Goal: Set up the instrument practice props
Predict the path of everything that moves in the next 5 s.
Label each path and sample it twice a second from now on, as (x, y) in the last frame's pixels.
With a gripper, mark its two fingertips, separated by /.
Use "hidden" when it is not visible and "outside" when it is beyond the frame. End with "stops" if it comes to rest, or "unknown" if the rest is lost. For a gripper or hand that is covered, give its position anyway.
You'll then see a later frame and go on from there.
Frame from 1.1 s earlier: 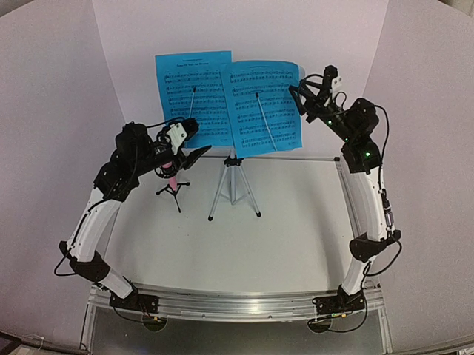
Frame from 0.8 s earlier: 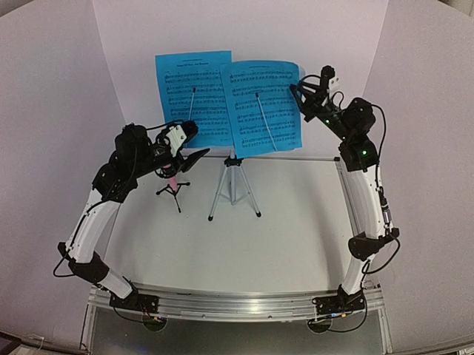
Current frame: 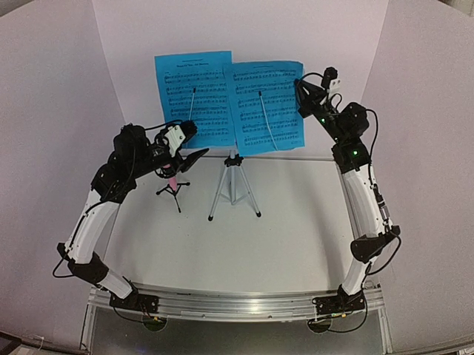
left gripper: (210, 149)/(196, 135) (213, 172)/(204, 154) (225, 170)/(215, 156) (227, 166)/(218, 152) (227, 165)/(218, 151) (227, 164)/(217, 149) (227, 163)/(217, 148) (227, 163)/(217, 148) (227, 164)/(217, 148) (209, 183)/(199, 163) (181, 208)/(170, 186)
right gripper: (295, 81)/(298, 79) (301, 78)/(303, 76) (299, 81)/(301, 79) (300, 80)/(303, 79) (300, 82)/(302, 79) (299, 82)/(301, 80) (298, 82)/(301, 80) (297, 83)/(299, 80) (297, 85)/(303, 82) (304, 117)/(311, 115) (309, 163)/(313, 162)

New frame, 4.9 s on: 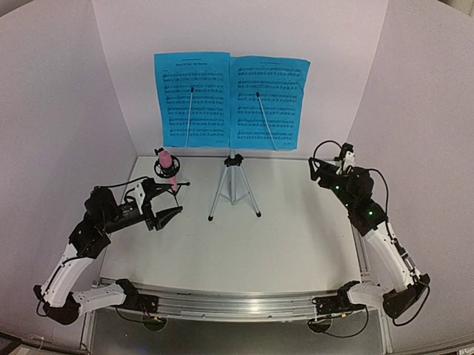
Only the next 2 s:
left gripper: (183, 208)/(173, 185) (171, 209)/(156, 197) (157, 209)/(136, 205) (146, 215)/(127, 212) (141, 219)/(122, 217)
right gripper: (310, 159)/(314, 158) (304, 185)/(309, 183) (310, 201)/(315, 200) (315, 210)/(322, 209) (318, 215)/(325, 214)

